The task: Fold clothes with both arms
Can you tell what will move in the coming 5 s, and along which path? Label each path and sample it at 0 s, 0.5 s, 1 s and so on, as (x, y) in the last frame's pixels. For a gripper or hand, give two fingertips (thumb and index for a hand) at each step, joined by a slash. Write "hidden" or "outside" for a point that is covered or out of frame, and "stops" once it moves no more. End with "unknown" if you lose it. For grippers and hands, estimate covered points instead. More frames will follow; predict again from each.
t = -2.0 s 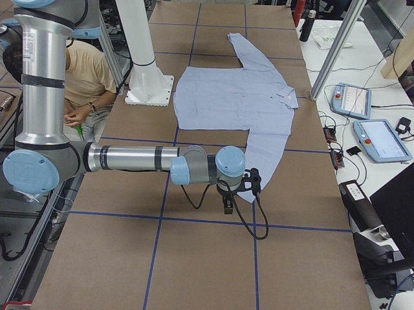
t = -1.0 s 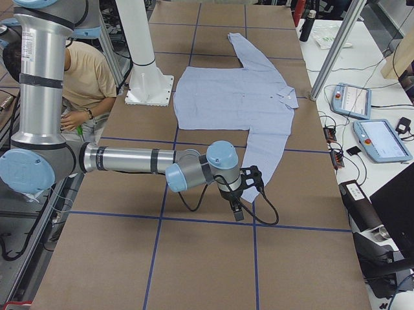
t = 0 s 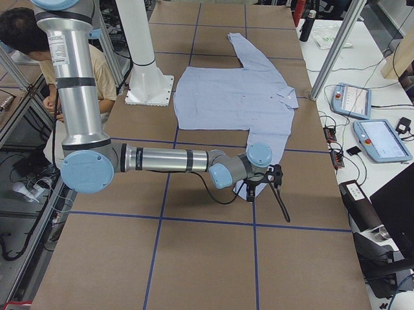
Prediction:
light blue shirt: (241, 105) (241, 105) (241, 105) (241, 105) (241, 105) (241, 103) (240, 99) (239, 97) (238, 94) stops
hand on the left: (56, 107)/(56, 112) (63, 104)/(63, 108) (64, 103)/(64, 107) (62, 103)/(63, 107) (60, 103)/(62, 107) (63, 106)/(65, 111) (66, 110)/(68, 115) (69, 113)/(71, 118) (68, 111)/(70, 116) (67, 108)/(70, 114) (65, 106)/(69, 111)
hand on the right: (59, 114)/(58, 118) (67, 113)/(65, 118) (68, 109)/(67, 114) (67, 104)/(65, 109) (65, 99)/(64, 104) (67, 103)/(67, 108) (70, 109)/(71, 113) (72, 112)/(73, 116) (71, 106)/(71, 111) (69, 100)/(69, 105) (67, 95)/(66, 102)
robot's right gripper: (249, 178)/(248, 197) (246, 174)/(238, 190) (244, 181)/(235, 195) (243, 183)/(234, 196) (240, 186)/(235, 192) (243, 176)/(243, 177) (262, 136)/(262, 137) (265, 97)/(264, 97) (261, 74)/(261, 74) (258, 71)/(258, 72) (255, 71)/(253, 76)

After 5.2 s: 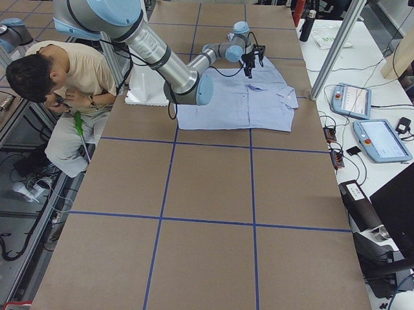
robot's left gripper: outside outside outside outside/(248, 0) (255, 2)/(251, 6) (255, 9)/(251, 13) (246, 15)/(244, 19) (237, 23)/(237, 25) (233, 25)/(234, 28) (232, 27)/(234, 30) (229, 33)/(231, 35)
robot's right gripper: (254, 69)/(251, 78) (250, 69)/(247, 78) (250, 68)/(246, 77) (250, 69)/(247, 76) (251, 71)/(248, 79) (258, 79)/(258, 88) (263, 86)/(263, 98) (262, 88)/(262, 100) (260, 89)/(260, 102) stops

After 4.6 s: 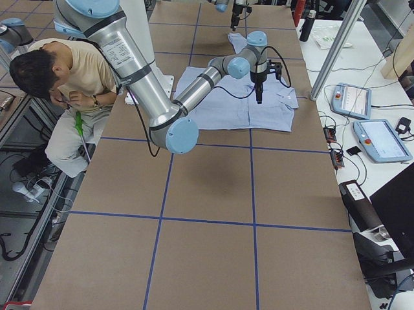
hand on the left: (65, 103)/(68, 107) (65, 103)/(68, 107) (65, 103)/(69, 107) (65, 103)/(69, 107) (66, 106)/(68, 111) (67, 109)/(67, 115) (67, 111)/(66, 116) (67, 111)/(66, 116) (68, 109)/(67, 114) stops
hand on the right: (70, 94)/(69, 101) (70, 95)/(69, 101) (70, 95)/(69, 101) (71, 95)/(69, 101) (72, 103)/(70, 109) (72, 111)/(71, 116) (69, 110)/(69, 116) (71, 108)/(72, 115) (71, 107)/(72, 113) stops
robot's left gripper: (231, 29)/(233, 32) (229, 33)/(231, 36) (228, 36)/(229, 37) (231, 36)/(231, 36) (245, 37)/(246, 37) (253, 48)/(253, 48) (253, 70)/(254, 71) (252, 82)/(252, 82) (251, 87)/(251, 87) (247, 84)/(255, 85) (240, 71)/(249, 70)
robot's right gripper: (260, 91)/(260, 104) (259, 92)/(259, 105) (259, 93)/(259, 105) (259, 94)/(259, 107) (260, 104)/(261, 116) (263, 115)/(264, 128) (264, 125)/(264, 139) (263, 127)/(264, 141) (263, 128)/(263, 142) (261, 125)/(261, 139) (241, 111)/(236, 124)

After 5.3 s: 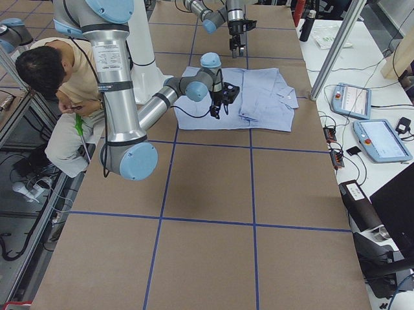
hand on the right: (73, 107)/(75, 112) (72, 104)/(73, 109) (71, 101)/(71, 106) (71, 100)/(71, 105) (72, 99)/(72, 105) (73, 98)/(72, 104) stops
robot's left gripper: (235, 58)/(241, 56) (237, 35)/(239, 32) (239, 23)/(240, 20) (239, 21)/(239, 18) (239, 21)/(239, 18) (239, 21)/(239, 18) (238, 21)/(239, 18) (238, 21)/(239, 18) (229, 28)/(232, 27) (206, 41)/(209, 42) (193, 51)/(197, 54)
robot's right gripper: (226, 106)/(218, 119) (204, 112)/(194, 124) (191, 116)/(180, 126) (186, 120)/(176, 129) (185, 122)/(176, 130) (185, 124)/(177, 130) (184, 126)/(179, 130) (182, 127)/(182, 127) (181, 123)/(181, 123) stops

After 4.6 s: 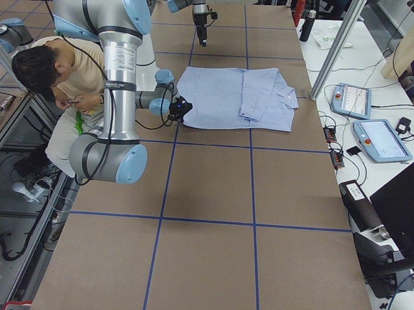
light blue shirt: (235, 99) (235, 99) (235, 99) (235, 99) (235, 99) (235, 99) (235, 99) (235, 99) (235, 98) (235, 97) (243, 96)
robot's left gripper: (201, 45)/(204, 47) (191, 54)/(195, 57) (190, 60)/(194, 64) (187, 64)/(190, 68) (185, 66)/(188, 70) (186, 67)/(189, 71) (187, 66)/(190, 70) (188, 67)/(190, 70) (189, 67)/(190, 68) (188, 62)/(188, 62) (200, 53)/(200, 53)
robot's right gripper: (182, 122)/(182, 122) (183, 122)/(183, 122) (183, 122)/(183, 122) (183, 122)/(183, 122) (183, 122)/(183, 122) (183, 123)/(183, 123) (183, 123)/(183, 123) (183, 123)/(183, 123) (183, 123)/(183, 123) (186, 119)/(186, 119) (201, 110)/(201, 110)

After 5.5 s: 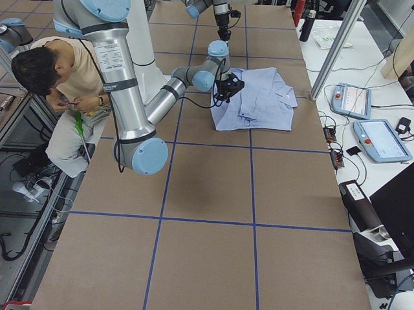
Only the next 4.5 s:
light blue shirt: (250, 96) (254, 96) (259, 96) (263, 96) stops
robot's left gripper: (225, 48)/(226, 48) (243, 48)/(243, 48) (257, 52)/(257, 52) (269, 57)/(269, 57) (272, 59)/(272, 59) (272, 60)/(274, 60) (272, 59)/(275, 59) stops
robot's right gripper: (227, 103)/(227, 103) (255, 107)/(255, 107) (273, 115)/(273, 115) (281, 118)/(281, 118) (280, 121)/(280, 121) (281, 121)/(279, 122) (283, 116)/(277, 122) (261, 121)/(252, 129) (246, 124)/(236, 132) (243, 123)/(234, 131)

